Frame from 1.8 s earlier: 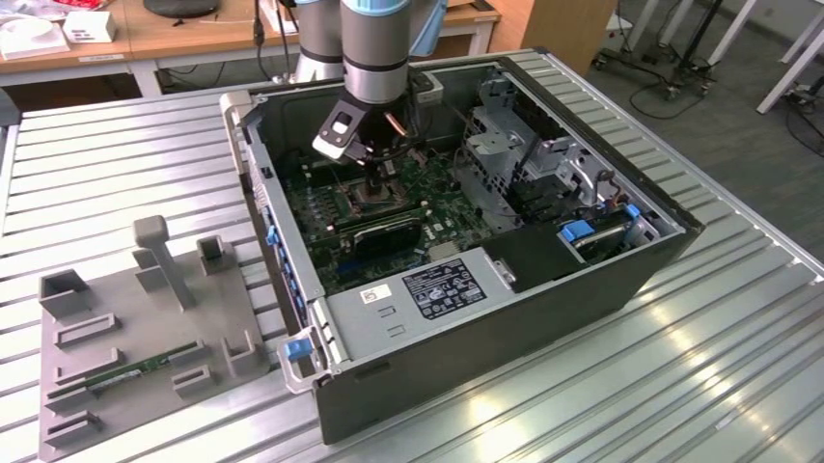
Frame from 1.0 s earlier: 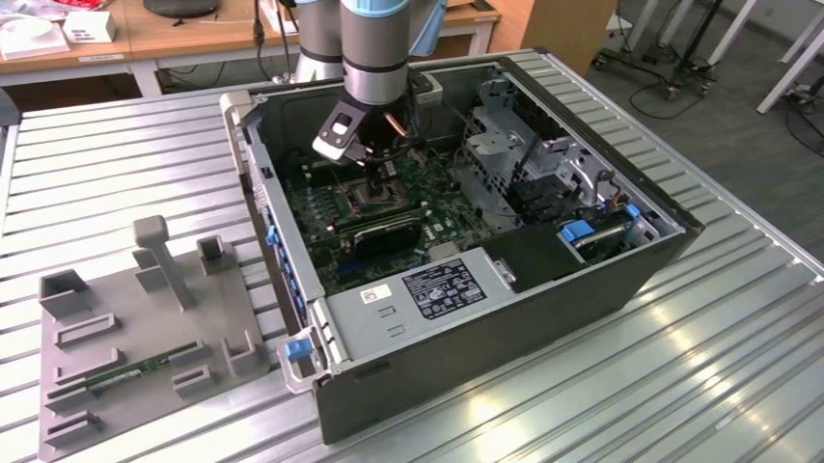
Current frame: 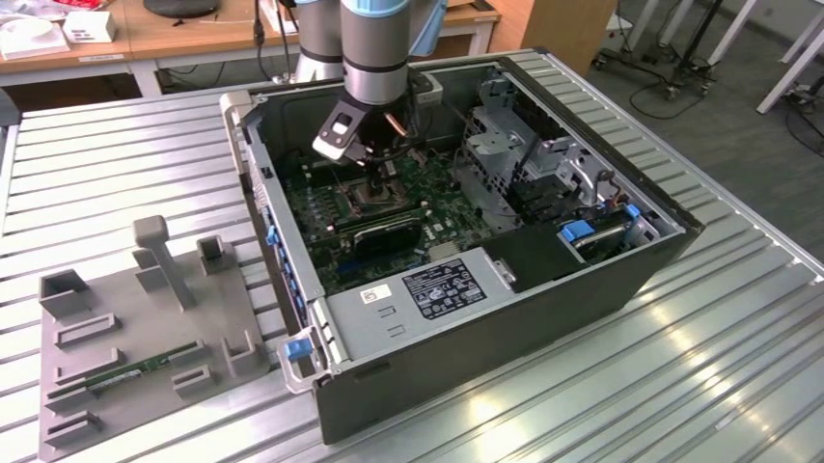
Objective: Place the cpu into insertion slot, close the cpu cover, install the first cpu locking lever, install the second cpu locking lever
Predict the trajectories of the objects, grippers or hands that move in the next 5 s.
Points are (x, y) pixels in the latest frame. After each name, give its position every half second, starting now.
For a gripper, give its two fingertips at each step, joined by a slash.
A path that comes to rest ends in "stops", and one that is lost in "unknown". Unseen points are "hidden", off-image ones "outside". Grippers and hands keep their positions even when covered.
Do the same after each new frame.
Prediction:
gripper: (375, 195)/(375, 195) (375, 193)/(375, 192) (375, 188)/(375, 188) (376, 183)/(376, 182) (376, 178)/(376, 178) stops

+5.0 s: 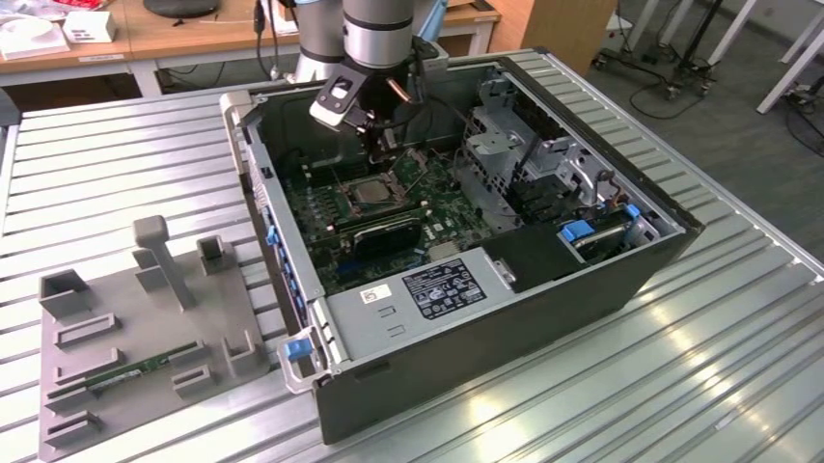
gripper: (374, 174)/(374, 174) (374, 172)/(374, 172) (375, 169)/(374, 169) (375, 166)/(375, 166) (375, 163)/(375, 163) (375, 162)/(375, 162) (375, 161)/(375, 161) (375, 161)/(375, 160) (375, 161)/(375, 160) (378, 160)/(378, 159) (384, 158)/(384, 158)

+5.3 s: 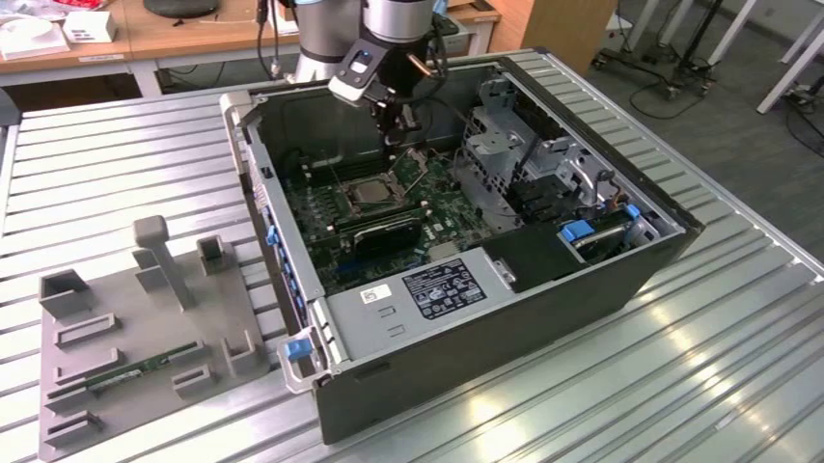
gripper: (388, 157)/(388, 157) (395, 156)/(395, 155) (404, 154)/(404, 153) (412, 152)/(412, 151) (421, 149)/(420, 149) (428, 148)/(428, 148) (433, 147)/(433, 146) stops

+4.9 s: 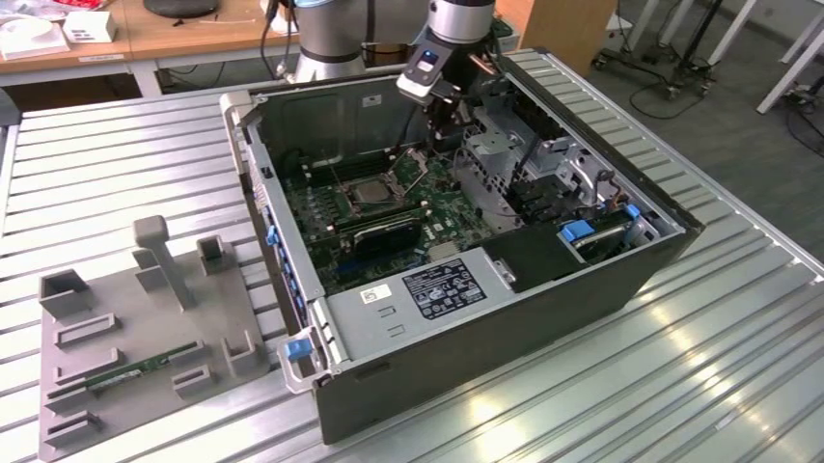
metal CPU socket cover: (408, 170) (408, 170) (408, 170) (408, 170) (408, 170) (408, 170) (405, 170) (402, 170) (399, 171) (392, 176) (382, 184)
gripper: (435, 150)/(435, 150) (435, 154)/(434, 153) (434, 157)/(434, 156) (434, 158)/(434, 158) (434, 158)/(434, 158) (431, 159)/(431, 159) (425, 161)/(425, 160) (420, 162)/(420, 162) (415, 163)/(415, 163) (409, 165)/(408, 164) (400, 167)/(400, 167)

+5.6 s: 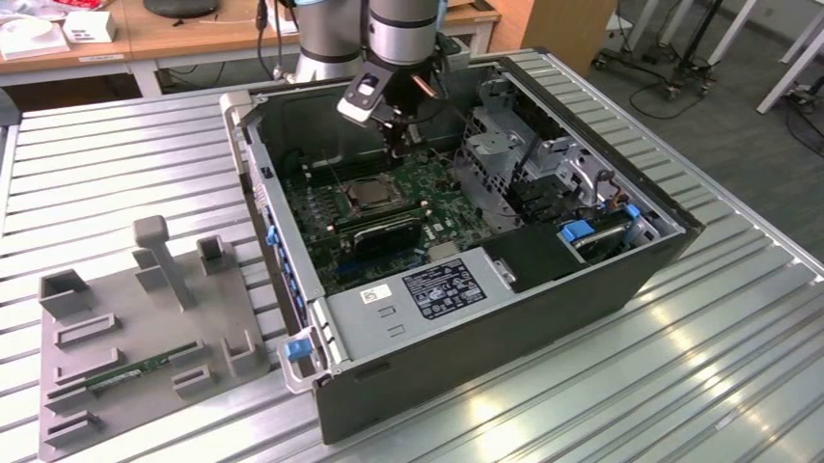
gripper: (396, 168)/(395, 168) (390, 170)/(389, 169) (382, 173)/(381, 172) stops

